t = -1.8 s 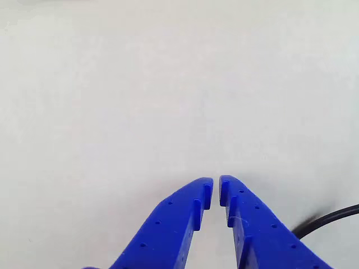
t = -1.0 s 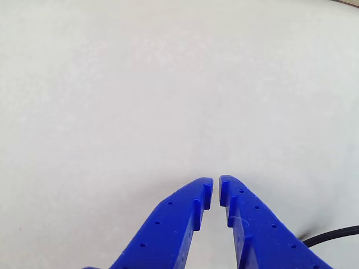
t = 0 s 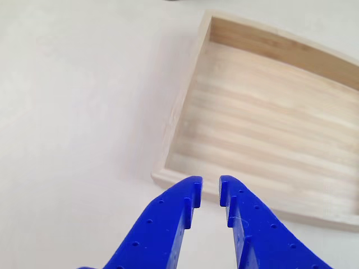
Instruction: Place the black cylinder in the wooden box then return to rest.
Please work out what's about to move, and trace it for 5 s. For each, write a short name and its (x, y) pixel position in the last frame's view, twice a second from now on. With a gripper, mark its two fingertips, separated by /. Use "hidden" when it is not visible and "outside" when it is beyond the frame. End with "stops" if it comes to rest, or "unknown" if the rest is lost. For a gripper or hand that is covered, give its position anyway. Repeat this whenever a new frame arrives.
black cylinder: (172, 0) (164, 45) (166, 104) (163, 147) (162, 161) (160, 161) (145, 168) (145, 175) (157, 182) (168, 188) (174, 191)
blue gripper: (199, 178)/(223, 177) (128, 173)/(223, 177) (112, 174)/(223, 177) (96, 174)/(223, 177) (86, 175)/(223, 177) (86, 175)/(223, 177) (86, 175)/(223, 177) (92, 175)/(223, 177) (103, 174)/(223, 177) (114, 173)/(223, 177) (120, 173)/(223, 177)

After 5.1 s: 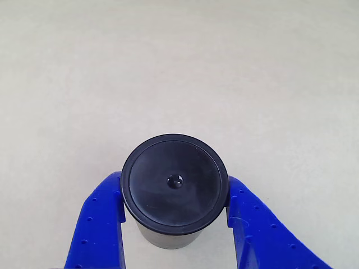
blue gripper: (120, 173)/(223, 177) (120, 173)/(223, 177) (120, 173)/(223, 177) (120, 173)/(223, 177) (120, 173)/(223, 177) (120, 173)/(223, 177) (120, 173)/(223, 177) (120, 173)/(223, 177) (120, 173)/(223, 177) (120, 173)/(223, 177) (105, 174)/(223, 177)

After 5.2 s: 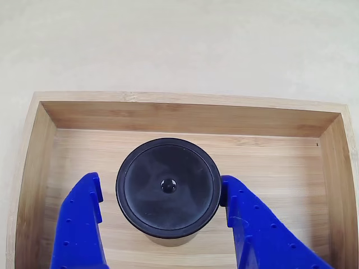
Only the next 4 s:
black cylinder: (169, 192) (169, 192) (167, 226) (187, 183) (200, 136) (189, 66) (179, 1) hidden hidden
blue gripper: (95, 174)/(223, 177) (86, 175)/(223, 177) (86, 175)/(223, 177) (140, 176)/(223, 177) (189, 177)/(223, 177) (209, 179)/(223, 177) stops

